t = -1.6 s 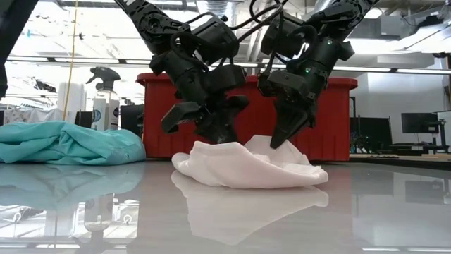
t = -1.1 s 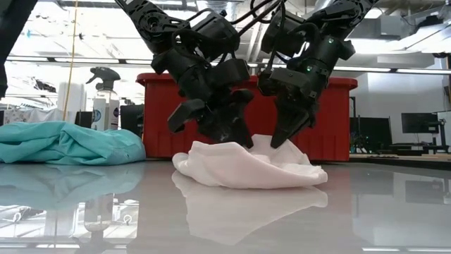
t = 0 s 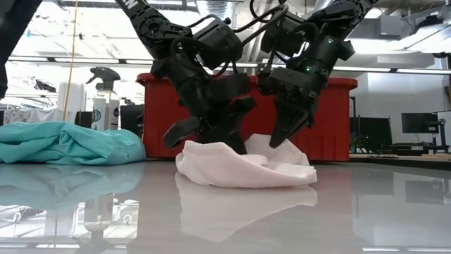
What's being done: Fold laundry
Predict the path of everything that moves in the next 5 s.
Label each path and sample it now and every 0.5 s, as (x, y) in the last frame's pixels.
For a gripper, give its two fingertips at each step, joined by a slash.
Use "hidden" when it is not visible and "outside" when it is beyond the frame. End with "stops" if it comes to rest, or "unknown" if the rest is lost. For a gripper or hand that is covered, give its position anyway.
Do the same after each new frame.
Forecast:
pale pink cloth: (245, 164) (245, 164) (245, 164) (245, 164) (243, 164) (241, 164) (241, 163) (233, 164) (212, 168) (212, 168) (229, 167)
robot's left gripper: (244, 163)/(241, 165) (243, 160)/(243, 160) (254, 148)/(248, 153) (258, 147)/(244, 156) (259, 151)/(244, 160) (247, 168)/(231, 176) (251, 160)/(238, 171) (237, 173)/(224, 180) (238, 124)/(227, 131) (237, 142)/(225, 144) (235, 167)/(227, 170)
robot's right gripper: (271, 147)/(272, 148) (271, 147)/(272, 148) (272, 147)/(272, 148) (273, 148)/(274, 149) (276, 149)/(276, 150) (268, 146)/(270, 147) (270, 145)/(272, 149) (273, 149)/(276, 151) (270, 136)/(272, 140) (270, 114)/(271, 119) (269, 117)/(270, 122)

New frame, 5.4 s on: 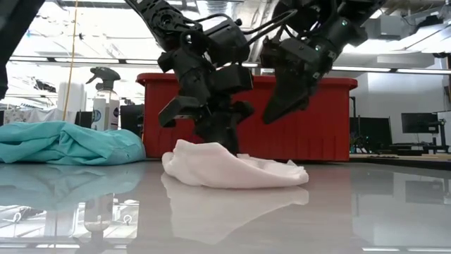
pale pink cloth: (231, 167) (229, 168) (231, 169) (232, 169) (231, 167) (225, 168) stops
robot's left gripper: (235, 161)/(235, 161) (234, 164)/(234, 164) (240, 161)/(240, 161) (241, 160)/(241, 160) (234, 151)/(234, 151) (216, 156)/(216, 156) (210, 157)/(210, 157) (222, 147)/(209, 153) (221, 144)/(210, 148) (221, 156)/(211, 165) (207, 163)/(196, 171)
robot's right gripper: (262, 120)/(264, 124) (268, 138)/(269, 139) (262, 141)/(262, 141) (260, 165)/(260, 165) (262, 173)/(262, 173) stops

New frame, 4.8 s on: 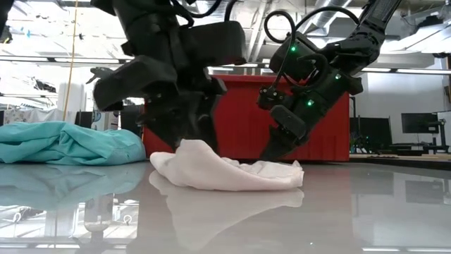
pale pink cloth: (222, 169) (222, 170) (222, 170) (221, 170) (221, 170) (223, 170) (227, 170) (233, 168) (240, 167) (236, 164) (229, 160)
robot's left gripper: (214, 161)/(203, 170) (204, 154)/(193, 164) (213, 109)/(208, 119) (194, 106)/(194, 111) (178, 119)/(177, 115) (175, 128)/(173, 128) (172, 134)/(170, 134) (172, 159)/(170, 162) (192, 155)/(193, 158) (207, 141)/(208, 143) (176, 154)/(174, 159)
robot's right gripper: (264, 175)/(264, 175) (264, 175)/(264, 175) (254, 168)/(256, 168) (257, 153)/(262, 154) (265, 157)/(272, 156) (267, 163)/(273, 163) (276, 168)/(276, 168) (263, 155)/(263, 155) (251, 141)/(251, 141) (237, 128)/(237, 128) (220, 115)/(220, 116)

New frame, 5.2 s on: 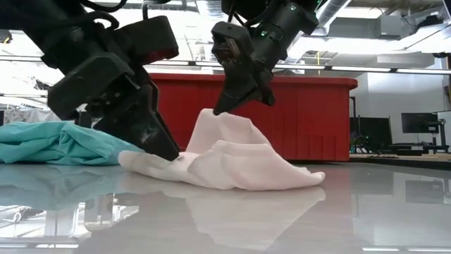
pale pink cloth: (226, 159) (220, 155) (217, 157) (215, 165) (211, 167) (211, 167) (211, 167) (211, 167) (220, 167) (260, 167) (268, 167)
robot's left gripper: (177, 151)/(175, 156) (186, 158)/(185, 164) (201, 148)/(201, 153) (202, 149)/(202, 154) (206, 130)/(201, 130) (138, 68)/(131, 71) (123, 70)/(123, 72) (111, 109)/(110, 111) (121, 162)/(119, 170) (174, 158)/(175, 161) (181, 152)/(183, 155)
robot's right gripper: (216, 113)/(216, 113) (207, 106)/(208, 106) (198, 109)/(199, 109) (180, 120)/(182, 123) (175, 107)/(181, 121) (202, 133)/(205, 137) (186, 123)/(188, 123) (166, 131)/(171, 129) (173, 107)/(178, 106) (195, 128)/(197, 125) (205, 136)/(206, 132)

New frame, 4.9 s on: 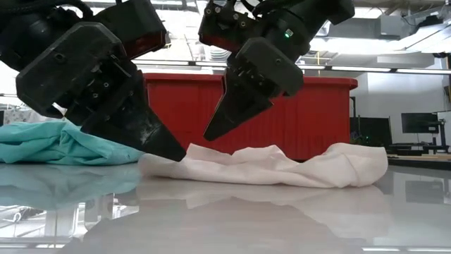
pale pink cloth: (268, 167) (268, 167) (268, 167) (264, 163) (264, 167) (260, 166) (257, 166) stops
robot's left gripper: (181, 152)/(183, 155) (181, 151)/(183, 155) (182, 150)/(184, 154) (183, 149)/(185, 152) (184, 147)/(187, 150) (188, 142)/(191, 145) (199, 120)/(200, 121) (191, 124)/(190, 128) (186, 89)/(191, 92) (198, 98)/(204, 97) (201, 140)/(202, 140)
robot's right gripper: (207, 137)/(207, 133) (203, 151)/(204, 146) (205, 156)/(206, 153) (188, 133)/(188, 133) (184, 144)/(184, 144) (179, 142)/(180, 142) (178, 139)/(178, 140) (176, 135)/(175, 139) (198, 111)/(195, 118) (223, 148)/(222, 148) (222, 155)/(221, 155)

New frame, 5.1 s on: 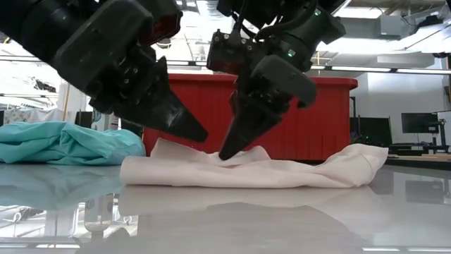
pale pink cloth: (256, 167) (254, 169) (251, 169) (252, 169) (256, 169) (261, 169) (267, 168) (274, 168) (270, 167) (270, 156) (271, 150)
robot's left gripper: (203, 137)/(203, 137) (179, 168)/(179, 168) (175, 169)/(175, 169) (200, 106)/(200, 106) (187, 173)/(187, 174) (182, 182)/(182, 182) (206, 171)/(206, 171) (215, 168)/(215, 168) (217, 168)/(217, 168) stops
robot's right gripper: (223, 157)/(223, 156) (228, 117)/(228, 117) (238, 172)/(238, 171) (237, 170)/(237, 170) (238, 170)/(238, 170) (301, 99)/(294, 101) (409, 97)/(353, 94) (400, 197)/(355, 175) (358, 170)/(357, 170) (318, 130)/(317, 130) (297, 115)/(296, 115)

